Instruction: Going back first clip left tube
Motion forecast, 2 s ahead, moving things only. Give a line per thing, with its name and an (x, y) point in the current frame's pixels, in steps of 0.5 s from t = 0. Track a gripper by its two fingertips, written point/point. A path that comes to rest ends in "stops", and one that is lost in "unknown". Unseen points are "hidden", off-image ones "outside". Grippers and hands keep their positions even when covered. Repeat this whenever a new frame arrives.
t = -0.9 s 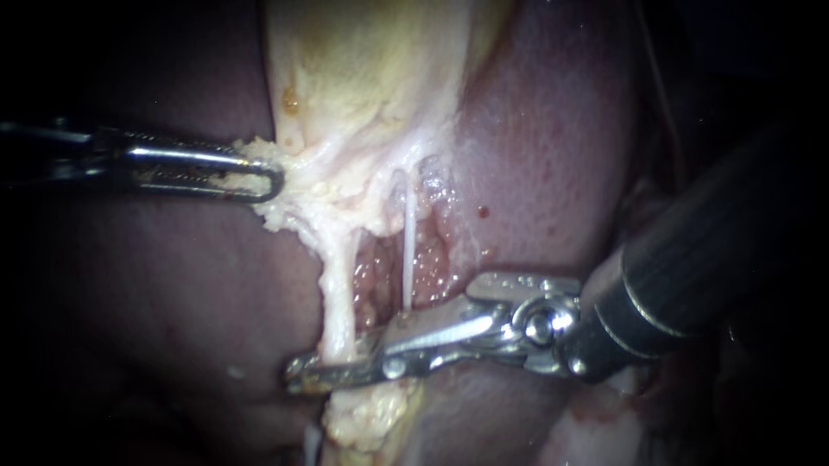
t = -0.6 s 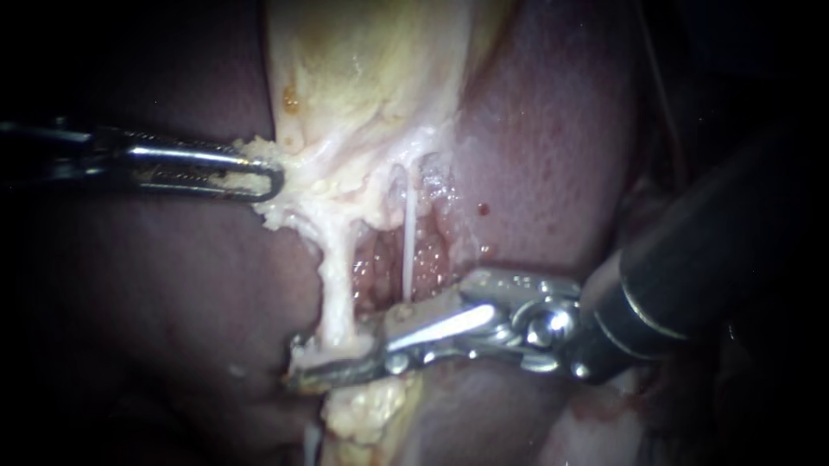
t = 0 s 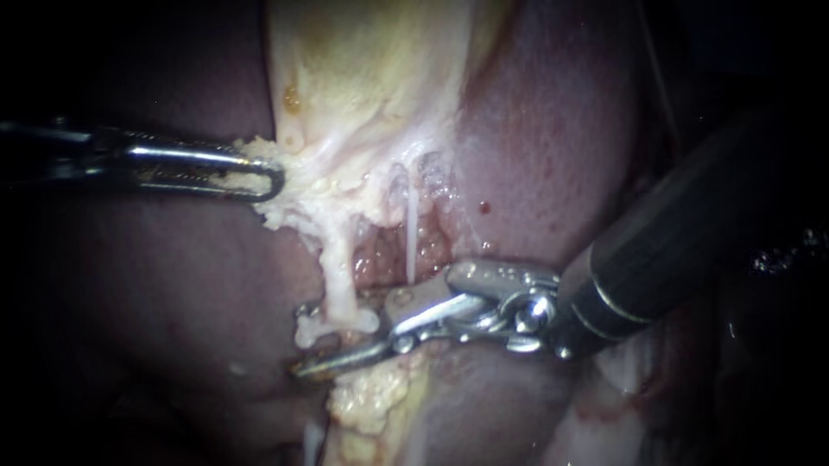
white surgical clip: (337, 324) (346, 325) (347, 328) (350, 328) (360, 329)
yellowish gallbladder: (365, 96) (365, 96) (365, 96) (369, 97) (386, 100)
thick white duct: (339, 283) (343, 283) (343, 283) (347, 284) (364, 286)
left gripper: (281, 181)/(276, 171) (280, 181)/(275, 171) (278, 183)/(273, 172) (286, 184)/(281, 173) (317, 189)/(312, 177)
right gripper: (299, 312)/(293, 373) (329, 276)/(328, 343) (448, 228)/(451, 311) (491, 223)/(495, 306) (491, 227)/(496, 308)

